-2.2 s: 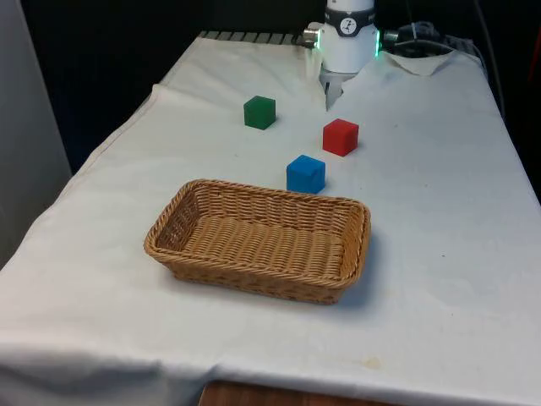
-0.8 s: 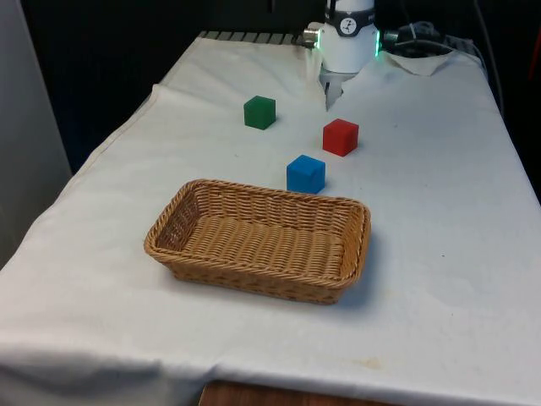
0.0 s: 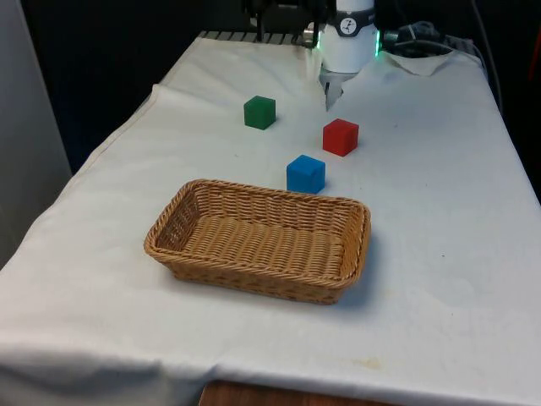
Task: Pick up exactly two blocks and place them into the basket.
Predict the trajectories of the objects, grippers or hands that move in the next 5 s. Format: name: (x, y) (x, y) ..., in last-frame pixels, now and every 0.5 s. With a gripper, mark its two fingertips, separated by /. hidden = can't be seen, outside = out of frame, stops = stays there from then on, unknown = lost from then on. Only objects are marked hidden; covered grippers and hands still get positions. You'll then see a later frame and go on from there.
black two-finger gripper: (260, 41)/(314, 46) (250, 61)/(301, 64) (237, 75)/(284, 77) (229, 83)/(273, 87) (226, 91)/(268, 96) (232, 94)/(273, 99) (234, 97)/(275, 103) (237, 100)/(277, 107) (240, 105)/(273, 111) (242, 106)/(270, 110) (244, 100)/(272, 103)

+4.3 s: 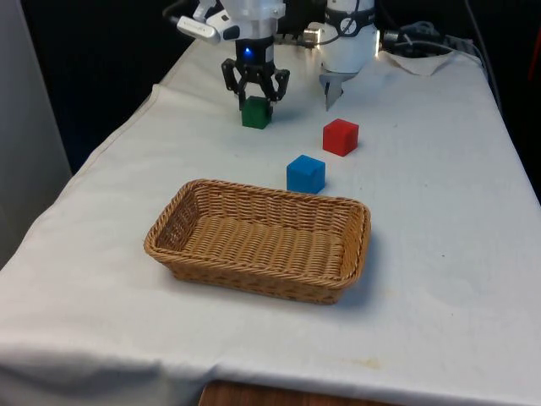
green block: (256, 113) (257, 106) (259, 99) (257, 90) (251, 81) (244, 84) (237, 87) (230, 89) (231, 111) (216, 126) (215, 145)
black two-finger gripper: (242, 109)/(270, 113) (243, 103)/(271, 106) (244, 96)/(273, 99) (243, 87)/(272, 90) (237, 79)/(267, 80) (229, 83)/(260, 85) (221, 86)/(253, 89) (213, 87)/(246, 90) (214, 110)/(248, 113) (198, 126)/(234, 129) (195, 144)/(233, 147)

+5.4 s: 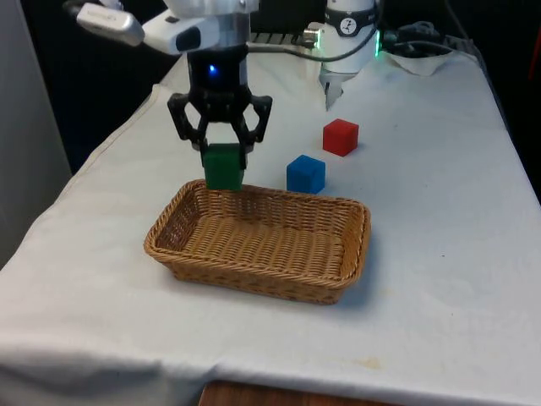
green block: (224, 167) (227, 205) (226, 225) stops
black two-finger gripper: (205, 166)/(243, 168) (207, 204)/(246, 209) (195, 199)/(257, 201) (193, 183)/(256, 186) (197, 150)/(260, 153) (208, 132)/(270, 133) (223, 124)/(283, 125) (243, 132)/(301, 134) (264, 140)/(320, 142) (281, 154)/(335, 158) (292, 165)/(344, 171)

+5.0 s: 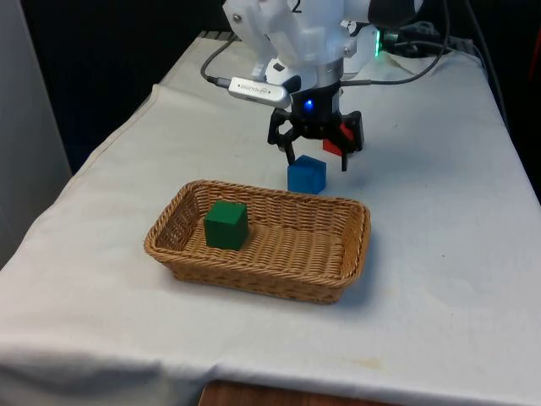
blue block: (307, 175) (305, 174) (306, 175) (306, 175) (306, 175) (306, 175) (306, 170) (307, 149) (306, 135) (309, 158) (319, 198)
black two-finger gripper: (292, 165)/(344, 171) (288, 164)/(341, 170) (283, 162)/(337, 168) (283, 166)/(334, 172) (283, 172)/(331, 178) (287, 177)/(324, 183) (289, 173)/(323, 177) (289, 151)/(325, 155) (287, 139)/(325, 142) (289, 162)/(329, 165) (298, 201)/(339, 205)

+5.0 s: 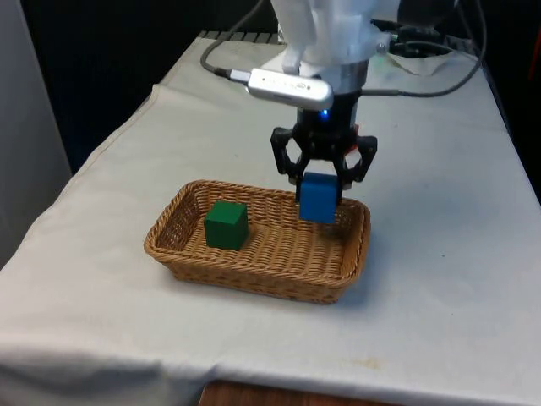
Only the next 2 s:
blue block: (319, 198) (320, 229) stops
black two-finger gripper: (298, 201)/(339, 205) (299, 231)/(340, 236) (290, 225)/(349, 234) (283, 200)/(350, 208) (278, 168)/(346, 176)

